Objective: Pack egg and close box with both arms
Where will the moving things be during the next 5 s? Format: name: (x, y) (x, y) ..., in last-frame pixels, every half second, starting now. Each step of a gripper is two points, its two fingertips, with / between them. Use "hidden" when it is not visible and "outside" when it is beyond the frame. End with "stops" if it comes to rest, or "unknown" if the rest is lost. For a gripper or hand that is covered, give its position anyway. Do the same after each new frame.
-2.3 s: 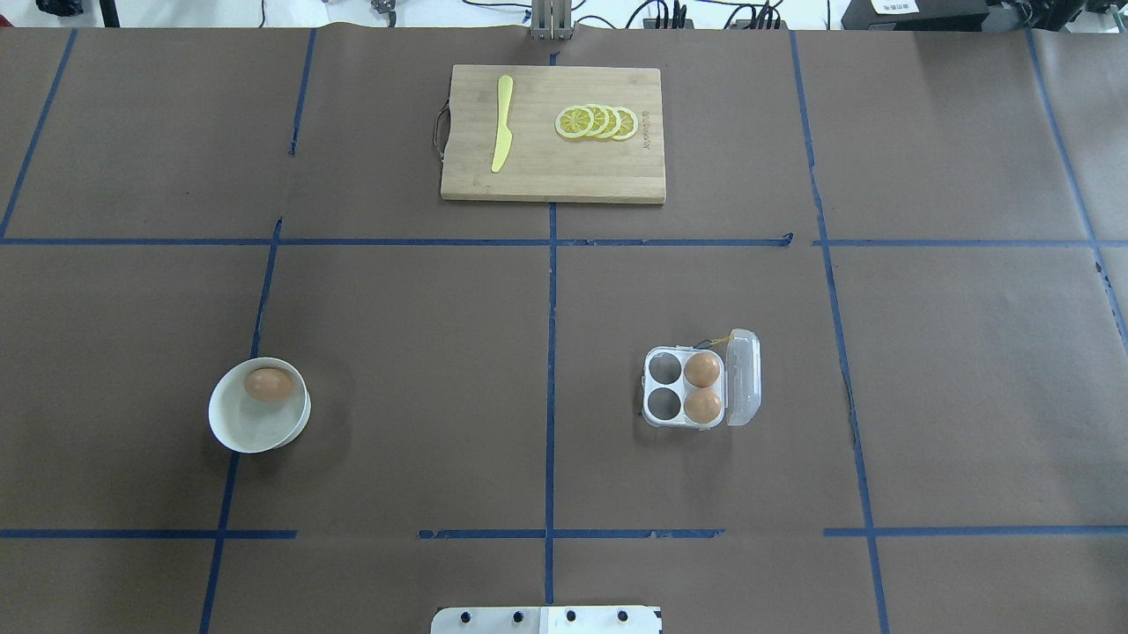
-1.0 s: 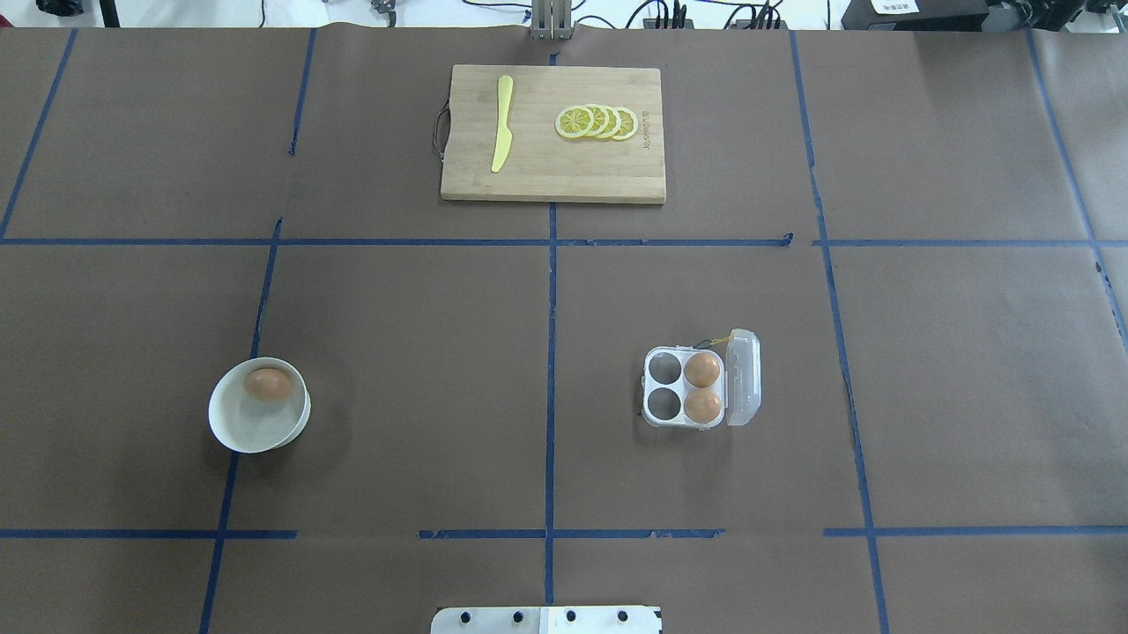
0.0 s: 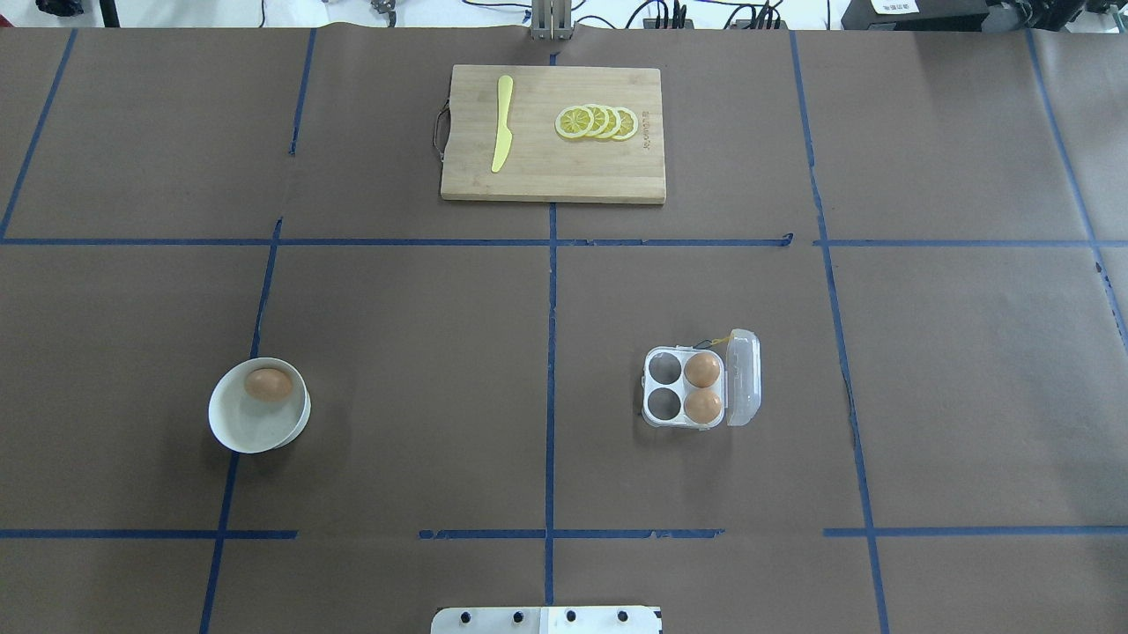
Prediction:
robot's left gripper: outside (59, 310)/(123, 274) (159, 347)/(209, 292) (211, 385)/(245, 330) (238, 397)/(268, 345) (248, 412)/(275, 365) (248, 416)/(274, 371) (248, 419)/(275, 374) (249, 420)/(275, 378) stops

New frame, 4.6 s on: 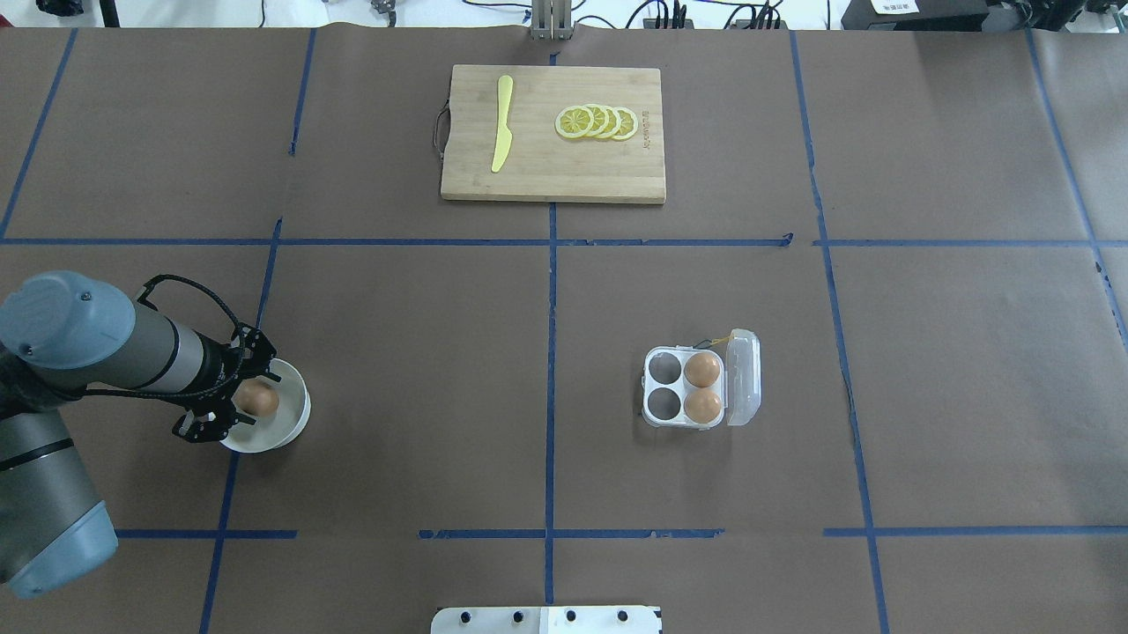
brown egg: (256, 398) (256, 401) (257, 394) (369, 388) (504, 382) (630, 379) (658, 397) stops
robot's left gripper: (250, 419)/(274, 380) (253, 420)/(273, 388) (255, 414)/(276, 383) (355, 363)/(380, 333) (509, 355)/(536, 328) (622, 395)/(650, 373) (650, 414)/(679, 392) (658, 409)/(686, 387) (648, 413)/(693, 379) (617, 387)/(664, 355) (477, 332)/(529, 308)
robot's right gripper: outside outside outside outside outside outside outside outside outside outside (994, 305)/(1054, 304)

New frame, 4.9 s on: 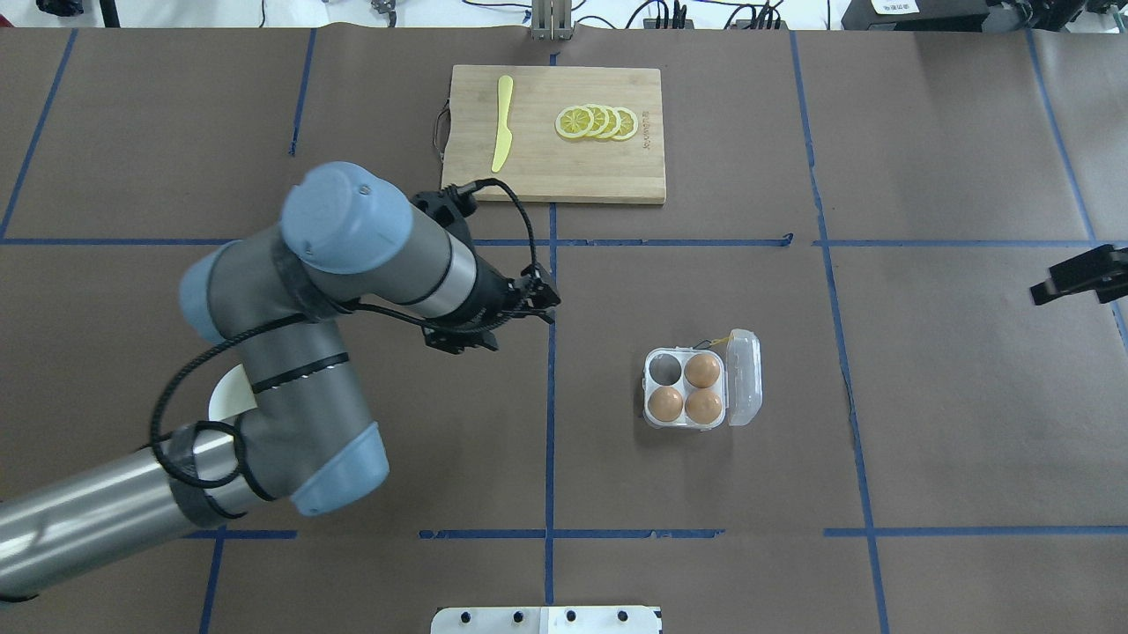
clear plastic egg box: (702, 382) (702, 382) (674, 387) stops
robot's left gripper: (502, 345)/(553, 320) (354, 247)/(407, 225) (204, 192)/(257, 180) (27, 177)/(86, 181) outside outside outside outside outside outside outside
robot's right gripper: (1037, 302)/(1096, 301) (780, 358)/(840, 362) (627, 398)/(692, 407) (653, 321)/(721, 340) (826, 249)/(891, 267) (1073, 254)/outside outside outside outside stops

